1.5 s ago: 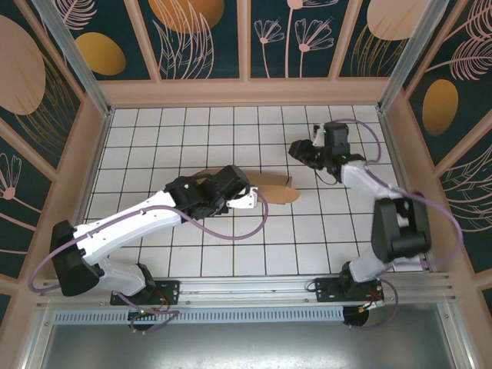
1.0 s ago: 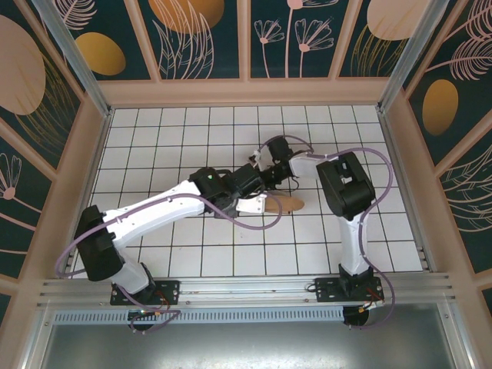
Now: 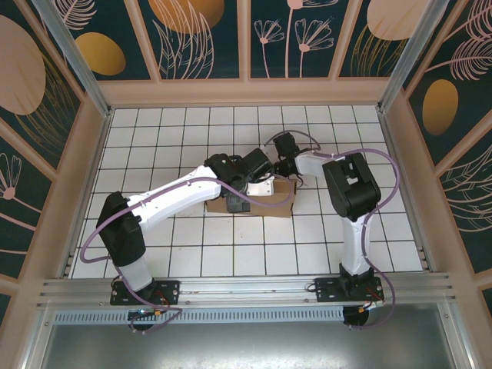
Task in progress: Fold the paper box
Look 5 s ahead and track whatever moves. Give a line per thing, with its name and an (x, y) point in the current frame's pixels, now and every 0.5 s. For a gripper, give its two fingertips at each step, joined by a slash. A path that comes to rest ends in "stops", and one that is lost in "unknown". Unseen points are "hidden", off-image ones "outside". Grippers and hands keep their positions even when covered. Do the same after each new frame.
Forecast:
brown cardboard box: (250, 196) (250, 196) (250, 196) (250, 196) (250, 196) (249, 196) (247, 196) (245, 196) (242, 196) stops
robot's left gripper: (239, 176)/(240, 203) (237, 162)/(243, 193) (232, 137)/(233, 137) (253, 150)/(253, 150) (249, 151)/(249, 151) (249, 164)/(250, 164) (247, 171)/(247, 171) stops
robot's right gripper: (246, 184)/(253, 184) (249, 171)/(258, 171) (276, 140)/(282, 140) (272, 157)/(276, 156) (270, 181)/(273, 180) (269, 184)/(271, 183) (270, 182)/(281, 180) (285, 183)/(296, 186) (284, 186)/(294, 190) (280, 184)/(287, 190) (278, 169)/(283, 170)

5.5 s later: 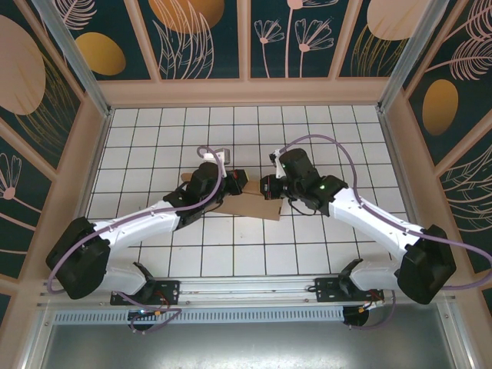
robot's left gripper: (245, 173)/(245, 173) (197, 148)/(197, 148) (192, 169)/(192, 169) (193, 169)/(193, 169) (173, 150)/(182, 149) (173, 158)/(190, 169) (185, 169)/(194, 181) (187, 172)/(190, 177) (188, 174)/(188, 174) stops
robot's right gripper: (261, 185)/(262, 185) (261, 186)/(262, 185) (261, 186)/(261, 186) (261, 186)/(262, 185) (257, 175)/(270, 170) (273, 182)/(283, 172) (277, 191)/(285, 180) (279, 192)/(287, 181) (277, 185)/(284, 176) (280, 179)/(287, 166) (288, 195)/(292, 186)

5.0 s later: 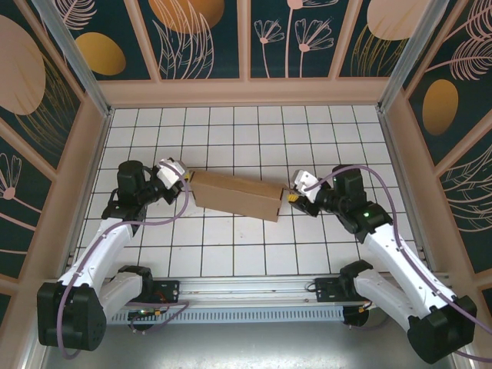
brown cardboard box: (237, 196) (238, 195) (238, 194) (239, 188) (239, 182) (238, 182) (238, 183) (238, 184) (238, 185) stops
robot's right gripper: (288, 195)/(292, 186) (287, 191)/(290, 186) (288, 186)/(288, 185) (287, 179)/(287, 179) (287, 169)/(287, 169) (284, 162)/(285, 162) (286, 160)/(286, 160) (285, 162)/(285, 162) (283, 167)/(284, 167) (283, 170)/(283, 170) (282, 176)/(283, 176)

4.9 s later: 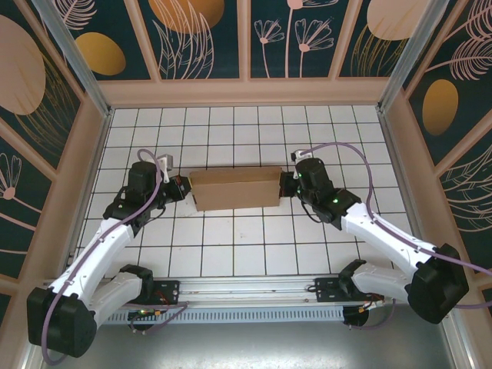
brown cardboard box: (236, 188) (234, 188) (233, 187) (233, 186) (232, 185) (233, 186) (232, 191) (232, 196) (235, 178) (238, 159) (238, 159)
robot's left gripper: (189, 182)/(189, 182) (186, 180)/(186, 180) (186, 180)/(187, 180) (180, 172)/(189, 170) (182, 185)/(189, 182) (185, 184)/(187, 183) (183, 207)/(183, 207) (176, 203)/(184, 197) (188, 186)/(193, 183) (195, 165)/(204, 160) (145, 133)/(171, 125)
robot's right gripper: (283, 176)/(283, 176) (281, 163)/(289, 162) (277, 167)/(285, 167) (276, 170)/(282, 170) (276, 173)/(282, 172) (276, 177)/(280, 177) (280, 201)/(281, 201) (278, 200)/(286, 201) (272, 183)/(277, 185) (278, 156)/(284, 159) (293, 122)/(318, 126)

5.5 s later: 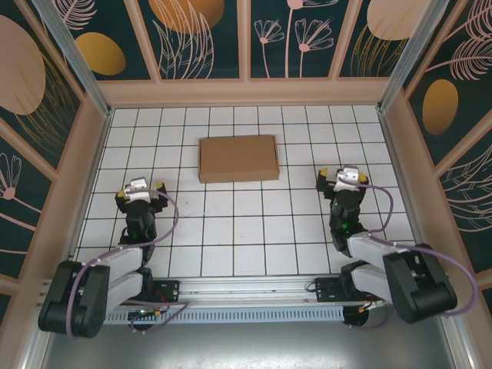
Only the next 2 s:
robot's left gripper: (127, 189)/(155, 183) (131, 170)/(158, 165) stops

